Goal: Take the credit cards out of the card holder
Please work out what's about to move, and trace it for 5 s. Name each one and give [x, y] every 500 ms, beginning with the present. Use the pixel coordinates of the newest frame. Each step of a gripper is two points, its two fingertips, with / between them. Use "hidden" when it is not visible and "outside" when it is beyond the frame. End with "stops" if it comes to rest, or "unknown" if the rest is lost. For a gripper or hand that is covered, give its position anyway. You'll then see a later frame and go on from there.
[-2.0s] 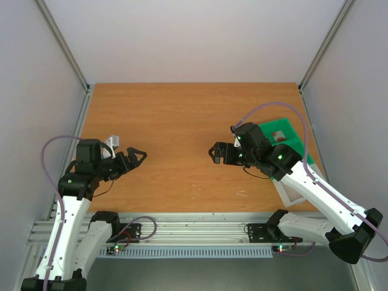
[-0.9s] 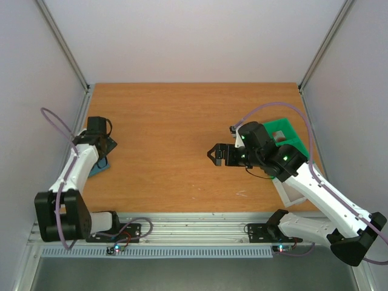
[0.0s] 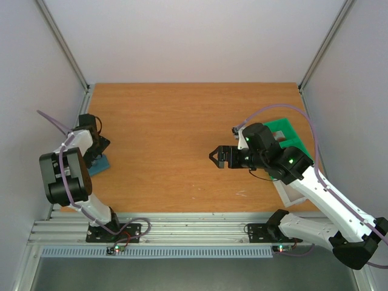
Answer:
blue card holder: [97, 165] [98, 165] [113, 160] [145, 161] [162, 163] [167, 164] [169, 163] [176, 172] [184, 183] [185, 187] [186, 187]
robot's left gripper: [89, 164]/[102, 148] [94, 164]/[109, 149] [111, 159]/[128, 146] [141, 155]/[160, 147] [158, 158]/[175, 152] [144, 172]/[154, 164] [154, 165]/[159, 160] [165, 165]/[166, 165] [175, 178]/[175, 178] [173, 185]/[177, 182] [176, 183]/[180, 180]
robot's right gripper: [210, 162]/[229, 152] [213, 162]/[232, 153] [216, 164]/[236, 154] [217, 163]/[238, 154] [218, 164]/[239, 155] [220, 165]/[241, 156] [220, 165]/[240, 156] [217, 172]/[230, 166] [196, 184]/[206, 179] [186, 186]/[193, 182] [185, 187]/[191, 183]

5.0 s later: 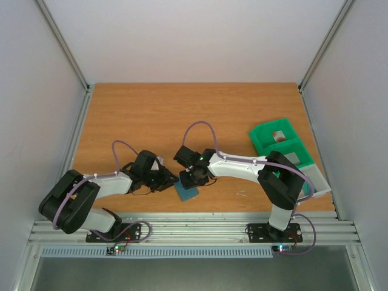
robot's left gripper: [175, 184]/[179, 181] [179, 181]/[181, 179] [181, 179]/[182, 178] [180, 180]/[181, 179] [169, 178]/[179, 172] [169, 185]/[179, 179] [173, 183]/[181, 178] [176, 181]/[177, 181] [176, 182]/[176, 182] [174, 183]/[175, 183] [165, 186]/[171, 183]
robot's right gripper: [184, 187]/[190, 183] [188, 185]/[192, 182] [191, 183]/[191, 183] [198, 181]/[198, 181] [193, 177]/[193, 177] [187, 180]/[187, 180] [184, 179]/[184, 179] [202, 183]/[202, 183] [201, 183]/[208, 178] [188, 185]/[192, 183] [188, 190]/[190, 189]

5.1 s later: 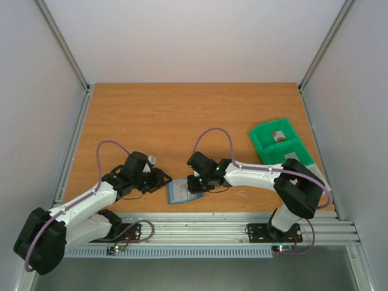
white patterned credit card: [180, 190] [180, 190] [181, 190] [182, 190] [183, 189] [184, 188] [186, 186] [191, 182] [187, 174] [183, 172] [182, 174]
robot's left gripper: [167, 184]/[172, 181] [171, 186]/[173, 185] [169, 188]/[171, 187] [169, 188]/[170, 187] [169, 187]/[170, 187] [168, 187]/[170, 187] [168, 187]/[170, 187] [165, 184]/[172, 179] [171, 172]/[175, 167] [176, 168]/[177, 166] [178, 169]/[178, 169]
robot's right gripper: [189, 190]/[190, 189] [186, 188]/[188, 187] [185, 188]/[187, 187] [186, 187]/[186, 187] [187, 187]/[189, 186] [186, 187]/[188, 187] [191, 181]/[191, 181] [195, 178]/[195, 178] [192, 171]/[192, 171] [187, 168]/[187, 168] [192, 171]/[195, 168]

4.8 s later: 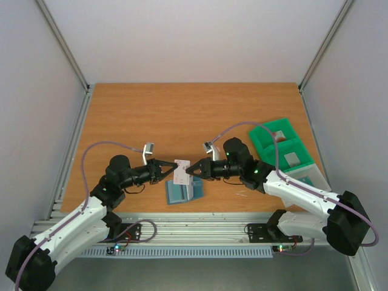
white patterned credit card: [182, 172] [183, 177] [187, 190] [189, 196] [189, 198] [188, 199] [188, 195] [198, 177] [227, 154] [265, 149] [287, 154]
robot's left gripper: [177, 166]/[177, 166] [180, 171]/[180, 171] [186, 185]/[186, 185] [188, 188]/[188, 188] [188, 189]/[188, 189] [186, 191]/[186, 191] [185, 188]/[186, 189] [175, 171]/[186, 173] [163, 163]/[181, 165] [161, 165]/[181, 170] [160, 165]/[180, 171]
robot's right gripper: [187, 173]/[189, 172] [196, 170]/[199, 165] [191, 178]/[193, 174] [191, 184]/[192, 181] [192, 185]/[192, 184] [190, 188]/[190, 187] [190, 189]/[190, 189] [201, 168]/[201, 168] [233, 145]/[233, 145] [273, 145]/[273, 145] [300, 147]/[300, 147]

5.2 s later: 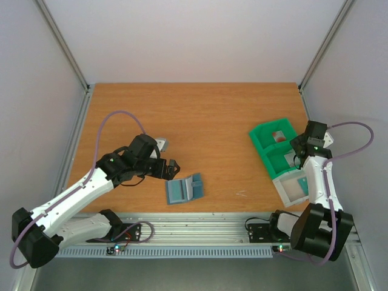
robot's left gripper: [160, 165]/[179, 170] [160, 165]/[179, 171] [160, 165]/[179, 170] [160, 166]/[179, 171] [156, 168]/[176, 171] [156, 173]/[173, 171] [162, 177]/[171, 173] [167, 182]/[174, 178] [167, 186]/[174, 182] stops
robot's right gripper: [301, 146]/[301, 146] [302, 150]/[302, 150] [301, 153]/[301, 153] [299, 152]/[304, 156] [290, 137]/[296, 141] [248, 137]/[253, 140] [219, 155]/[224, 155] [190, 176]/[194, 174] [184, 183]/[188, 182] [184, 188]/[186, 187] [184, 188]/[185, 188]

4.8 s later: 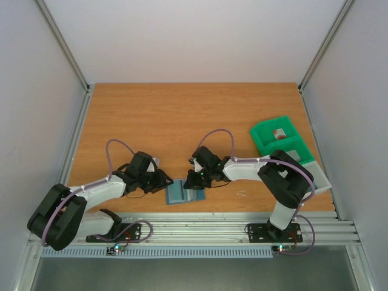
robot's left gripper: [168, 185]/[173, 183] [168, 181]/[175, 177] [171, 181]/[176, 177] [174, 184]/[180, 180] [171, 179]/[178, 175] [171, 182]/[179, 178] [175, 183]/[182, 180] [179, 185]/[185, 182] [188, 182]/[194, 179] [187, 181]/[193, 178] [180, 186]/[186, 184]
robot's right gripper: [184, 188]/[185, 188] [184, 188]/[184, 188] [184, 188]/[184, 188] [184, 188]/[184, 188] [184, 188]/[184, 188] [184, 188]/[184, 188] [184, 188]/[185, 188] [189, 187]/[191, 186] [202, 187]/[203, 186] [202, 182]/[204, 182] [196, 185]/[198, 184]

